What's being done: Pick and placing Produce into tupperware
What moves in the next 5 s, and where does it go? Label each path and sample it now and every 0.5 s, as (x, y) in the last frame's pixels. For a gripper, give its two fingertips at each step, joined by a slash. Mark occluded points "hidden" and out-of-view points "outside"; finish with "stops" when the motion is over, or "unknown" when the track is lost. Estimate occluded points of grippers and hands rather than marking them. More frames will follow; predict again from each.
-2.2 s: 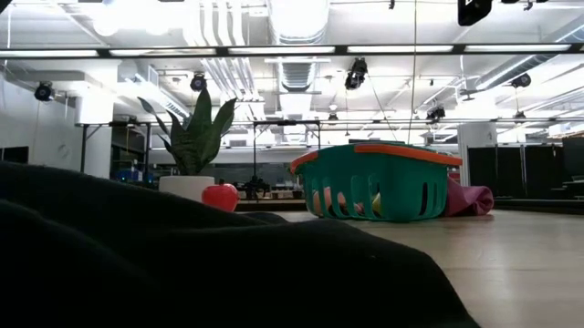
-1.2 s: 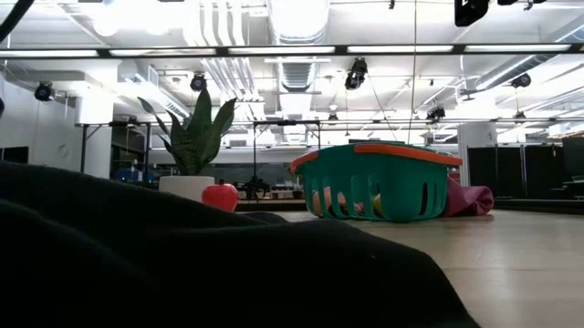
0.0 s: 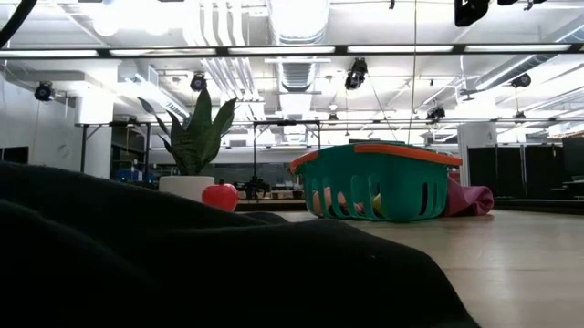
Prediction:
small dark red fruit: hidden hidden hidden (144, 98) (253, 85) (318, 77) hidden hidden hidden hidden hidden
robot's left gripper: outside outside outside (141, 102)/(141, 98) (275, 70)/(277, 67) (344, 74)/(346, 72) (364, 128)/(366, 128) (360, 136)/(364, 136) (361, 133)/(365, 133) (358, 122)/(363, 121) (323, 59)/(324, 54)

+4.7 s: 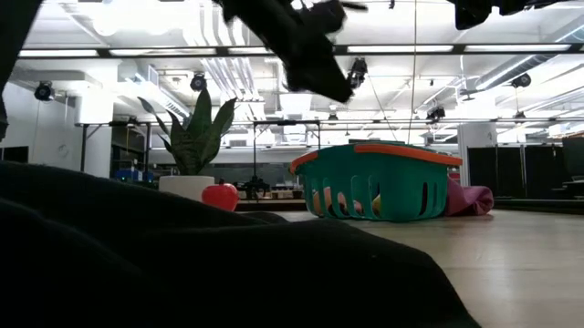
robot's left gripper: (347, 93)/(350, 90) (322, 50)/(324, 43) outside outside outside (262, 13)/outside (240, 13)/outside (231, 57)/(239, 45) (216, 124)/(234, 124) (211, 165)/(228, 184) (221, 175)/(237, 194)
robot's right gripper: outside outside outside outside (439, 1)/(439, 1) outside/(426, 1) (381, 24)/(373, 28) (377, 16)/(369, 22) stops

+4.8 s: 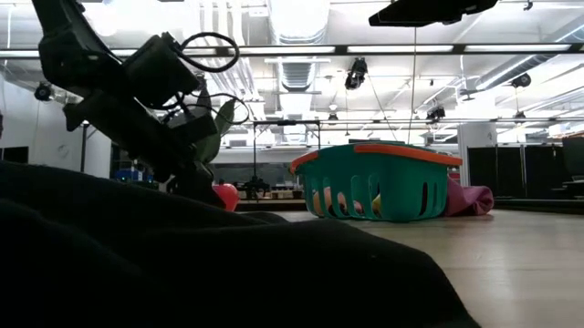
red apple: (220, 199) (220, 198) (220, 198) (229, 182) (250, 142) (297, 101) (346, 114) (366, 137) (362, 141) (364, 141) (370, 152)
robot's left gripper: (211, 173)/(227, 195) (221, 185)/(236, 203) (224, 189)/(235, 204) (226, 189)/(235, 200) (248, 150)/(257, 154) (293, 85)/(304, 86) (342, 109)/(355, 112) (360, 131)/(371, 135) (354, 140)/(366, 140) (357, 135)/(370, 132) (370, 143)/(385, 139)
robot's right gripper: (378, 20)/(369, 24) (378, 20)/(370, 24) (378, 21)/(370, 24) (378, 21)/(370, 24) (379, 17)/(371, 21) (391, 10)/(386, 16) (402, 7)/(398, 15) (406, 11)/(401, 19) stops

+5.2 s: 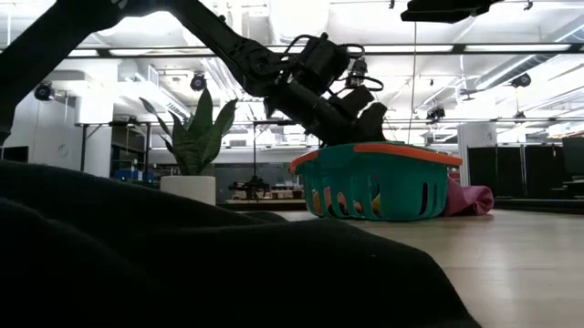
red apple: (371, 160) (372, 166) (372, 168) (368, 179) (369, 195) (375, 196) stops
robot's left gripper: (375, 152)/(390, 148) (377, 155)/(393, 151) (378, 155)/(394, 151) (383, 154)/(397, 149) (387, 140)/(407, 129) outside outside (149, 13)/(149, 13) (135, 58)/(135, 58) (138, 65)/(138, 65) (138, 60)/(138, 60)
robot's right gripper: (406, 11)/(401, 19) (406, 11)/(401, 19) (406, 11)/(401, 19) (407, 12)/(401, 20) (407, 12)/(401, 20) (411, 14)/(404, 22) (411, 16)/(405, 23) (411, 17)/(405, 24) (410, 13)/(404, 24) outside/(410, 19) (421, 28)/(421, 28)

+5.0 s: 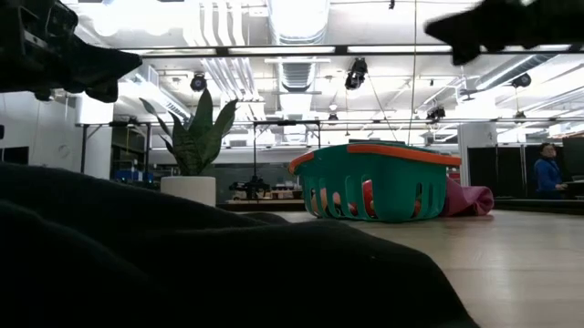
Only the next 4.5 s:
robot's left gripper: (138, 60)/(138, 60) (135, 61)/(135, 61) (129, 70)/(129, 69) (133, 62)/(132, 62) (134, 67)/(134, 67) stops
robot's right gripper: (421, 28)/(421, 28) (469, 82)/(469, 82) stops

